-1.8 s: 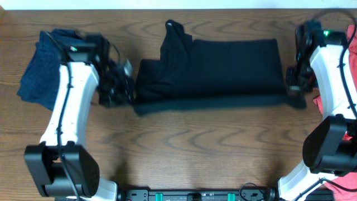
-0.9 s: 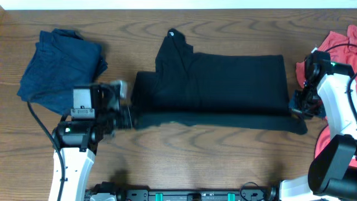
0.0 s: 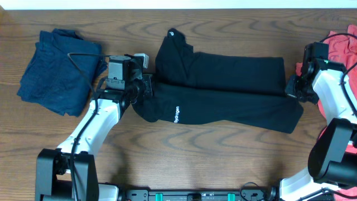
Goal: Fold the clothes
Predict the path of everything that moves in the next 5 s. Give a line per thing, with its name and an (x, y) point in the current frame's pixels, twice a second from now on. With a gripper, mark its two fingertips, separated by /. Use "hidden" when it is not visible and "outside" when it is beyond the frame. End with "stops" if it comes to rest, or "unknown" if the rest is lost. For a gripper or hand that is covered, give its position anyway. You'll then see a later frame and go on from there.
black polo shirt: (214, 88) (212, 88) (212, 88) (212, 88) (211, 88) (211, 88) (211, 88) (210, 89) (206, 104) stops
robot's left gripper: (154, 80)/(155, 80) (147, 78)/(155, 78) (136, 106)/(149, 104) (121, 117)/(136, 107) (131, 117)/(143, 105) (132, 108)/(136, 105) (138, 110)/(140, 109) (129, 112)/(130, 112) (119, 132)/(125, 129) (114, 78)/(139, 73) (138, 54)/(159, 54)
robot's right gripper: (298, 96)/(298, 96) (293, 88)/(302, 91) (283, 106)/(288, 108) (281, 111)/(285, 112) (281, 111)/(285, 112) (281, 111)/(285, 112) (281, 111)/(285, 112) (283, 115)/(286, 116) (288, 128)/(290, 129) (278, 92)/(302, 103) (273, 91)/(297, 102)

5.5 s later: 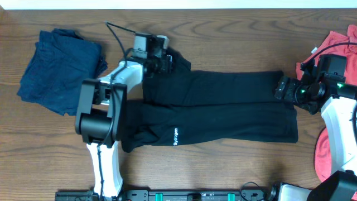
black polo shirt: (205, 106) (205, 105) (205, 105) (205, 105) (204, 108) (204, 117) (204, 123) stops
robot's left gripper: (165, 61)/(174, 63) (160, 65)/(160, 65) (160, 66)/(161, 66) (160, 66)/(161, 66) (157, 69)/(158, 69) (150, 97)/(151, 97) (156, 122)/(157, 121) (151, 130)/(163, 129) (157, 117)/(162, 116) (157, 122)/(161, 122) (157, 122)/(161, 121)
robot's right gripper: (275, 89)/(297, 98) (279, 73)/(294, 78) (266, 69)/(282, 73) (273, 69)/(273, 69) (287, 76)/(287, 76) (304, 103)/(304, 103) (306, 111)/(306, 111) (301, 112)/(310, 115) (285, 115)/(295, 119) (279, 125)/(300, 134) (284, 122)/(287, 123)

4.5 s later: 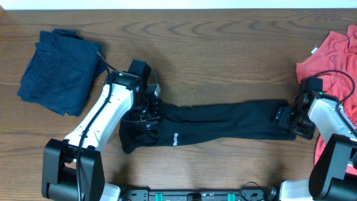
black polo shirt: (204, 123) (204, 123) (203, 124) (196, 125) (190, 125) (190, 125) (190, 126) (190, 126) (189, 127) (187, 125) (183, 121)
robot's left gripper: (157, 122)/(161, 122) (157, 122)/(161, 121) (149, 117)/(153, 117) (148, 117)/(152, 117) (148, 117)/(152, 117) (145, 120)/(153, 118) (131, 124)/(154, 121) (131, 134)/(154, 131) (142, 132)/(146, 132) (129, 124)/(130, 124) (123, 94)/(124, 94)
robot's right gripper: (279, 125)/(300, 134) (284, 122)/(287, 123) (291, 118)/(293, 118) (250, 113)/(253, 113) (228, 118)/(233, 116) (219, 119)/(232, 116) (223, 117)/(239, 113) (223, 116)/(239, 112) (223, 117)/(239, 113) (229, 114)/(244, 111) (249, 109)/(265, 109)

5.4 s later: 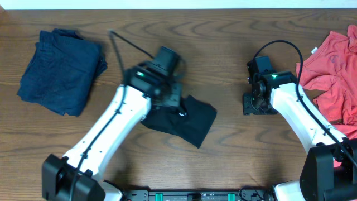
black polo shirt: (180, 117) (186, 119) (189, 121) (188, 119) (188, 119) (188, 122) (190, 123) (192, 122) (191, 122) (191, 118) (192, 113)
robot's left gripper: (172, 98)/(173, 98) (192, 112)/(193, 112) (184, 105)/(201, 111) (137, 74)/(155, 72) (148, 94)/(163, 93) (151, 103)/(165, 102) (146, 123)/(158, 122) (143, 111)/(159, 108) (156, 84)/(169, 83) (152, 119)/(165, 119) (146, 121)/(163, 118)
robot's right gripper: (248, 110)/(264, 109) (247, 110)/(263, 110) (246, 109)/(262, 109) (219, 79)/(231, 77) (196, 131)/(206, 127) (210, 158)/(210, 158) (217, 141)/(222, 141) (228, 110)/(235, 111) (194, 131)/(199, 129) (205, 130)/(214, 129) (222, 111)/(235, 112)

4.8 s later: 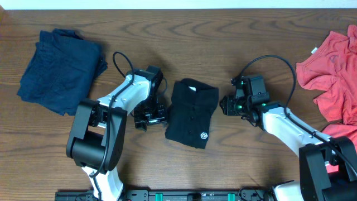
black polo shirt: (192, 113) (192, 113) (193, 114) (194, 115) (164, 88) (108, 58) (74, 51) (67, 59) (65, 62) (65, 64) (62, 58)
robot's left gripper: (147, 130)/(164, 127) (141, 93)/(164, 88) (161, 94)/(179, 93) (185, 103)/(194, 102) (169, 87)/(170, 87) (97, 48)/(99, 48) (60, 45)/(61, 44) (24, 69)/(37, 52) (21, 51)/(33, 34) (78, 65)/(92, 51) (77, 54)/(91, 43)
robot's right gripper: (221, 103)/(231, 104) (224, 117)/(239, 118) (224, 118)/(241, 119) (224, 118)/(241, 119) (226, 119)/(242, 119) (227, 119)/(243, 119) (228, 120)/(245, 120) (229, 123)/(247, 123) (230, 123)/(247, 123) stops

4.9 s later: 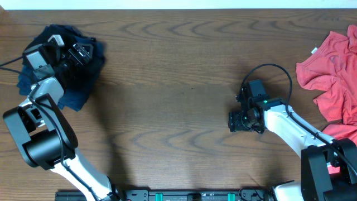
robot's left gripper: (78, 58)/(91, 46) (105, 35)/(127, 34) (121, 91)/(147, 90) (104, 110)/(134, 110) (100, 128)/(131, 130) (101, 137)/(132, 138) (101, 137)/(132, 138) (101, 137)/(132, 138) (101, 137)/(132, 138) (101, 137)/(132, 138) (95, 141)/(126, 139)
robot's right gripper: (230, 125)/(248, 125) (225, 116)/(247, 117) (231, 99)/(255, 102) (256, 104)/(288, 104) (260, 132)/(291, 132) (260, 141)/(292, 142) (267, 126)/(301, 126) (260, 109)/(292, 108) (256, 113)/(287, 111) stops

